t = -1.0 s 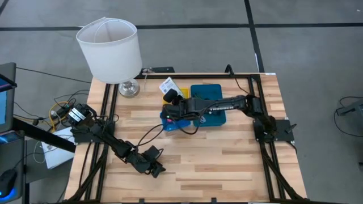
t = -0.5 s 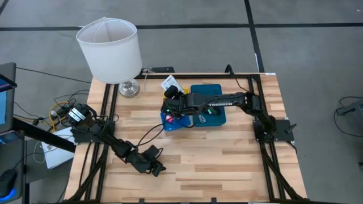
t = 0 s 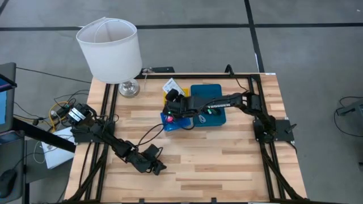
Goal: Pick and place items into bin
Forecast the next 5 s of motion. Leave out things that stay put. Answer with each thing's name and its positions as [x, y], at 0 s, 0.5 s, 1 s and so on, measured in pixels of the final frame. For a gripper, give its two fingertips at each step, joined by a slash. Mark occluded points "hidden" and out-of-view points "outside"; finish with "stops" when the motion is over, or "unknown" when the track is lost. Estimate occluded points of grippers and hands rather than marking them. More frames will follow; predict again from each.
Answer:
small white labeled box: [174, 90] [175, 90] [177, 91] [178, 93] [177, 96] stops
robot's left gripper: [162, 164]/[166, 167] [162, 163]/[165, 166] [162, 163]/[166, 166] [162, 163]/[166, 166] [162, 163]/[166, 166] [161, 158]/[164, 162] [154, 126]/[157, 132] [130, 110]/[132, 118] [129, 114]/[127, 121] [134, 115]/[134, 121] [137, 118]/[138, 123]
robot's right gripper: [180, 97]/[180, 97] [179, 94]/[179, 94] [181, 96]/[181, 96] [185, 98]/[185, 98] [187, 98]/[185, 97] [187, 89]/[185, 87] [191, 98]/[191, 95] [199, 142]/[197, 138] [212, 128]/[209, 124] [231, 127]/[230, 124] [231, 134]/[229, 131]

